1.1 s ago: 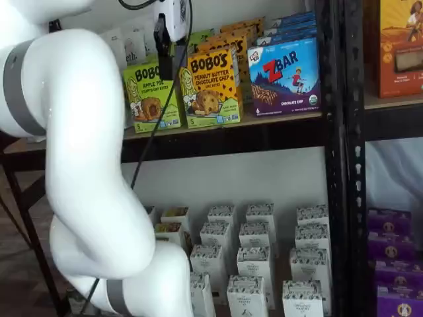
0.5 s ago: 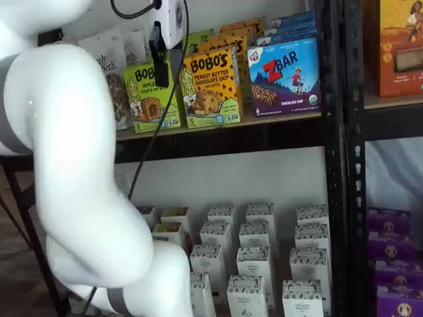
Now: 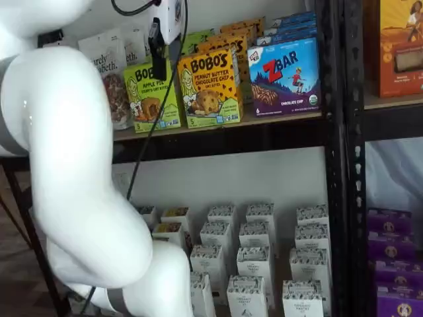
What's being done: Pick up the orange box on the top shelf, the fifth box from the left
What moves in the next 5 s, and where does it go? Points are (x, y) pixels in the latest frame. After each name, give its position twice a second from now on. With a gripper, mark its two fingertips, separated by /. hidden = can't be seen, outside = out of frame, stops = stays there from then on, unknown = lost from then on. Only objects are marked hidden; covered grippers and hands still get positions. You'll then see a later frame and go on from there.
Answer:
gripper: (161, 78)/(175, 60) (166, 63)/(179, 44) (177, 56)/(189, 36) (187, 59)/(198, 40) (194, 62)/(204, 42) (199, 63)/(208, 45) (202, 64)/(211, 49) (205, 70)/(213, 55) (207, 74)/(215, 59) (209, 75)/(215, 62) (209, 74)/(214, 65)

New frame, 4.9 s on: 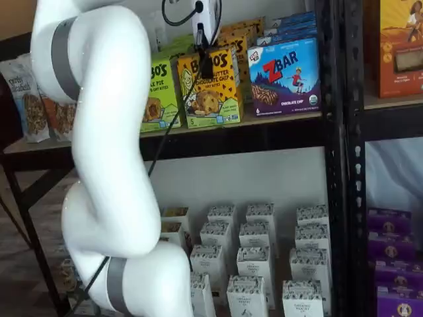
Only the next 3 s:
orange Bobo's peanut butter chocolate chip box: (210, 87) (210, 87) (209, 87) (208, 88) (204, 87) (198, 85) (192, 83)
gripper: (209, 74)/(214, 64) (209, 74)/(214, 65) (210, 74)/(214, 66) (210, 73)/(212, 69) (209, 73)/(211, 70) (204, 72)/(206, 69) (195, 68)/(197, 65)

